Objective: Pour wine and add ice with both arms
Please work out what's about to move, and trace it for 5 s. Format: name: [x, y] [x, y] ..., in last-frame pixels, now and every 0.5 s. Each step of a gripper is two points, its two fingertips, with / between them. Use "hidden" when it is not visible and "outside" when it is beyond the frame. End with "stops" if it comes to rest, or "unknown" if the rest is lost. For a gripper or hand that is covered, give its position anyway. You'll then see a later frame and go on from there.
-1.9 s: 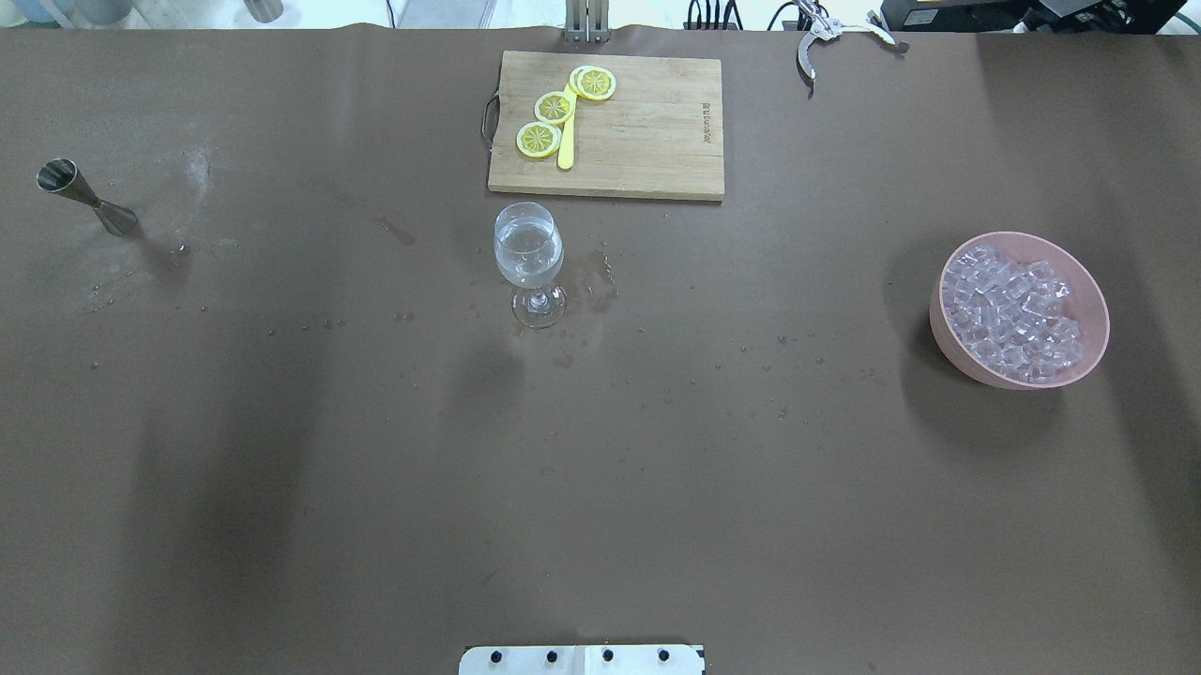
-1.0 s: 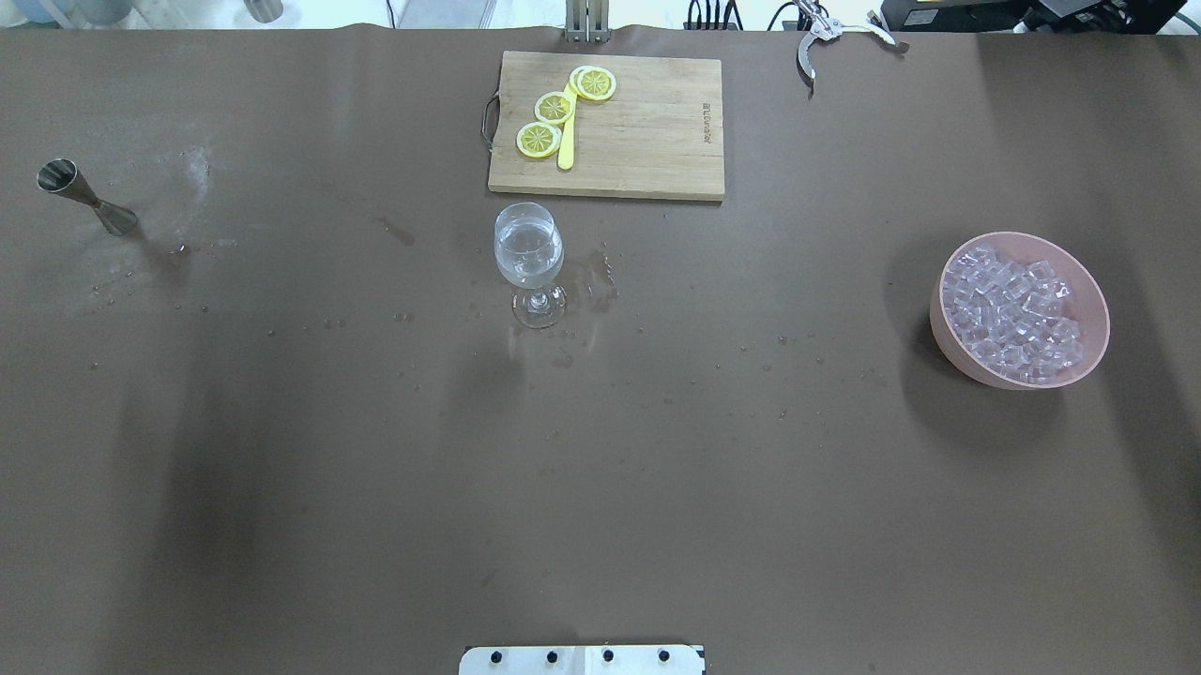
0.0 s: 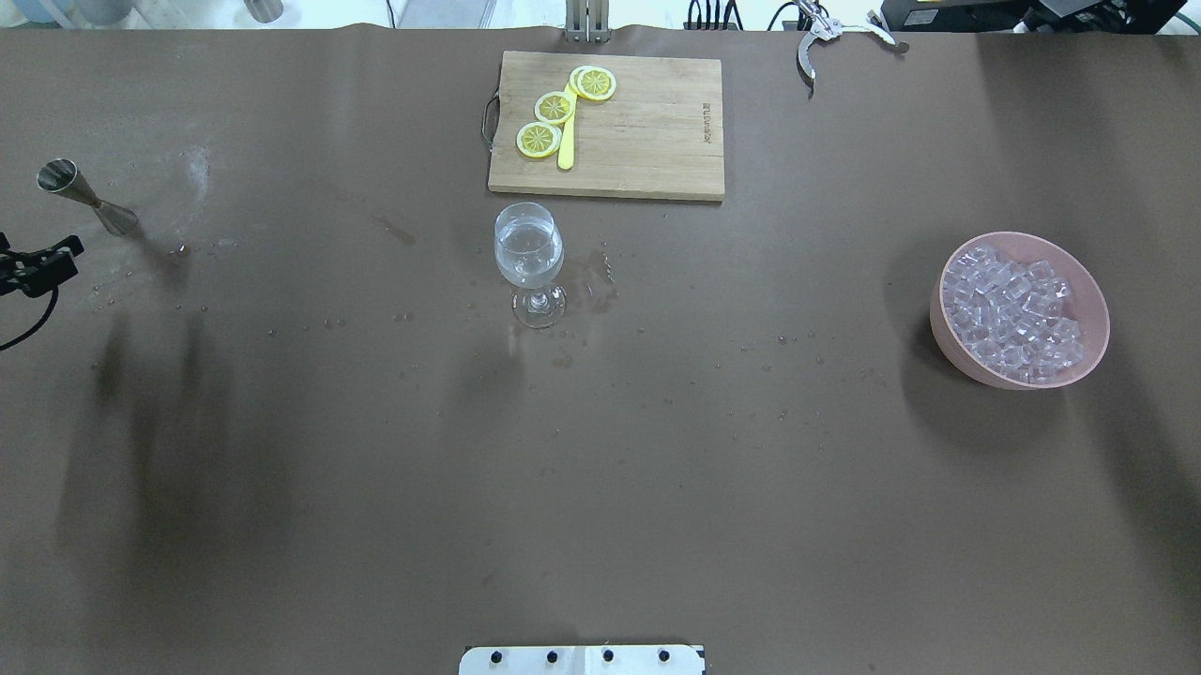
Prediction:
robot's left gripper: [9, 239]/[78, 243] [43, 252]/[111, 256] [61, 261]/[129, 267] [63, 262]/[131, 271] [33, 245]/[103, 253] [43, 220]/[112, 226] [54, 197]/[122, 203] [61, 186]/[122, 191] [72, 182]/[116, 185] [88, 177]/[116, 179] [93, 177]/[110, 178]
robot's right gripper: outside outside [1188, 188]/outside [1124, 195]/outside [1094, 195]/[1174, 225] [1046, 202]/[1121, 230] [1020, 211]/[1092, 239] [1001, 213]/[1068, 244] [1008, 238]/[1075, 270] [993, 265]/[1060, 292] [979, 275]/[1047, 297]

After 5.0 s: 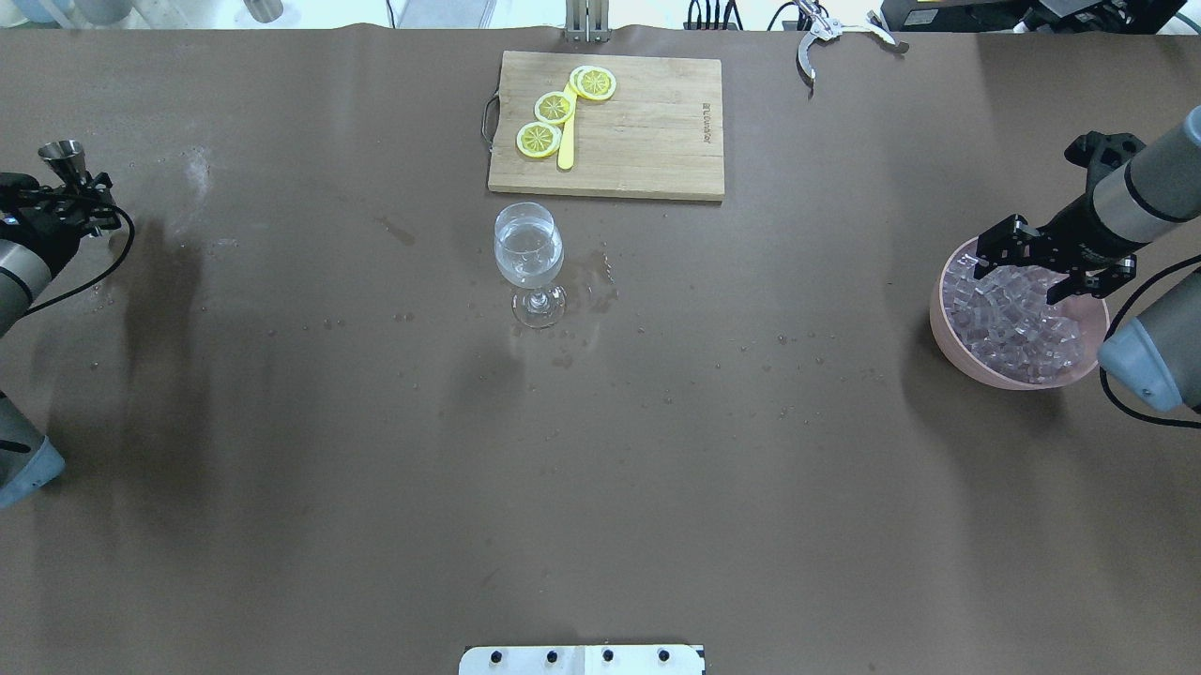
metal jigger: [79, 182] [77, 158] hidden hidden hidden hidden [432, 107] [449, 126] [459, 155] [460, 184] [458, 197]
clear ice cube: [1015, 287] [1015, 287] [1013, 288] [1010, 289] [1015, 278] [1032, 264] [1049, 244] [1031, 217] [1021, 212] [1011, 233] [1004, 248]
robot's left gripper: [93, 177]/[111, 178] [96, 158]/[110, 159] [93, 75]/[108, 77] outside outside [331, 10]/[351, 17] [419, 95]/[438, 102] [434, 115]/[451, 122] [439, 135]/[456, 143] [441, 160]/[456, 168] [437, 170]/[451, 178]
robot's right gripper: [979, 274]/[1047, 297] [980, 278]/[1043, 298] [991, 288]/[1024, 298] [992, 287]/[1016, 295] [1001, 272]/[1024, 280] [1013, 262]/[1037, 271] [1029, 240]/[1055, 250] [1009, 213]/[1036, 224] [999, 209]/[1027, 219] [993, 227]/[1021, 236] [985, 243]/[1014, 252]

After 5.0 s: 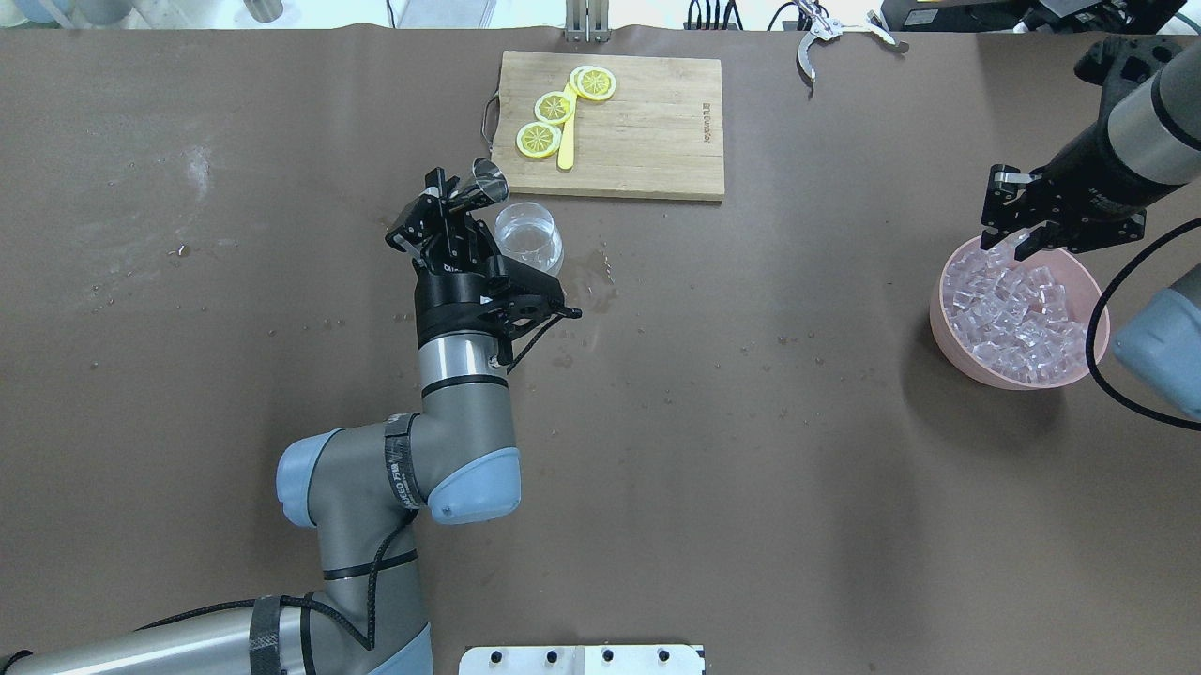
metal jigger: [458, 197] [456, 195] [456, 192] [456, 188] [450, 172] [434, 138] [349, 104] [233, 105] [125, 130] [34, 182] [19, 207]
clear ice cube: [1004, 248] [1006, 254] [998, 258] [989, 262] [968, 268] [929, 277] [877, 283] [805, 275] [732, 259] [682, 246] [635, 238]
robot's left gripper: [437, 170]/[451, 178] [434, 165]/[447, 173] [435, 158]/[447, 166] [434, 154]/[445, 162] [435, 146]/[448, 155] [426, 117]/[442, 126] [341, 93]/[357, 101] [227, 102]/[244, 109] [138, 123]/[155, 128] [51, 179]/[67, 182] [21, 205]/[35, 207]
robot's right gripper: [985, 243]/[1015, 252] [986, 251]/[1016, 260] [986, 252]/[1017, 260] [973, 256]/[1004, 265] [952, 263]/[983, 272] [909, 273]/[939, 283] [856, 281]/[885, 292] [779, 277]/[809, 289] [706, 262]/[736, 275] [666, 254]/[698, 262] [651, 247]/[683, 247]

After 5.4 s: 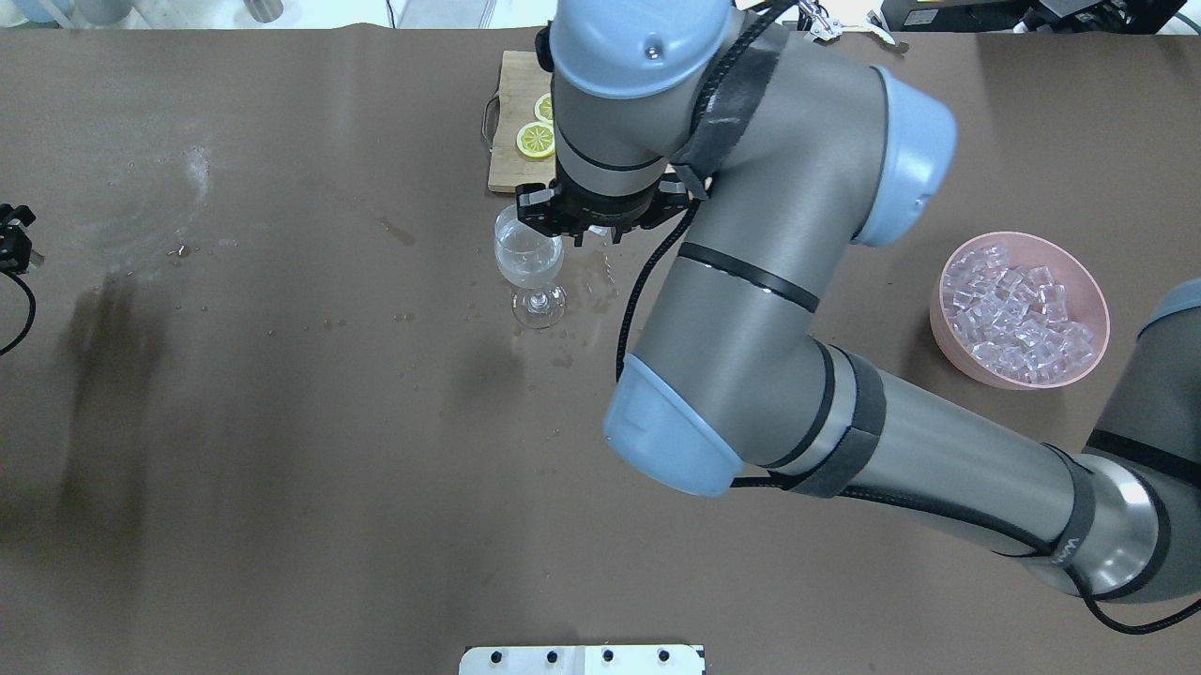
metal jigger: [8, 227] [3, 224] hidden hidden [11, 214] [17, 208] [27, 196] stops
clear ice cube: [597, 231] [543, 218] [527, 214] [528, 218] [529, 235] [529, 245] stops
robot's left gripper: [16, 209]/[30, 210] outside/[13, 195] outside outside outside/[10, 191] [39, 202]/[52, 201] [49, 195]/[61, 194] [53, 190]/[65, 189] [51, 195]/[65, 194] [56, 194]/[69, 194] [44, 189]/[58, 189]
robot's right gripper: [585, 238]/[616, 236] [526, 221]/[556, 217] [513, 213]/[542, 209] [515, 214]/[543, 210] [501, 216]/[549, 210] [558, 193]/[634, 184] [765, 128]/[851, 119] [961, 85]/[1050, 83] [1060, 112]/[1152, 113] [1105, 163]/[1194, 164] [1129, 194]/outside

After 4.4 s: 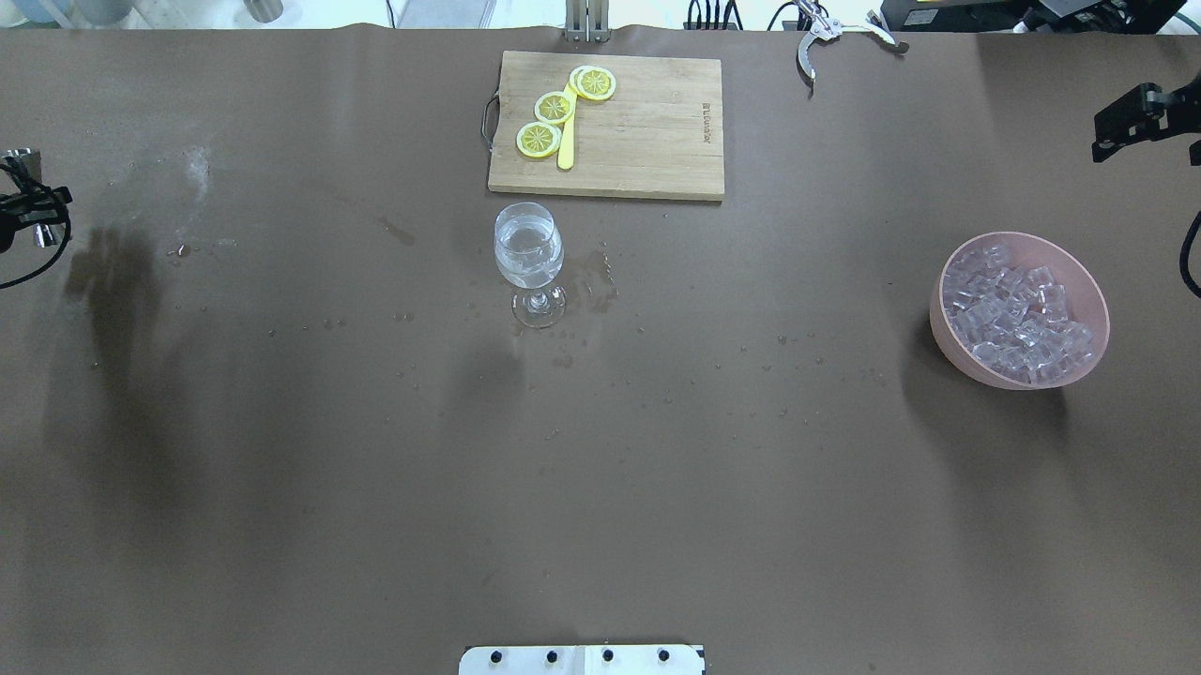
metal jigger: [32, 195] [22, 193] [32, 204] [44, 217] [43, 221] [37, 223] [29, 228] [42, 221] [57, 214] [64, 216] [68, 217]
robot's left gripper: [56, 194]/[69, 194] [43, 190]/[57, 190] [66, 204]/[80, 204] [67, 215]/[81, 215] [65, 218]/[79, 219] [59, 220]/[73, 221] [49, 225]/[63, 226] [40, 228]/[61, 229] [37, 230]/[61, 230] [49, 232]/[76, 234] [24, 227]/[59, 230]
robot's right gripper: [1100, 156]/[1189, 157] [1127, 192]/outside [1140, 206]/outside [1139, 205]/outside [1137, 202]/outside stops

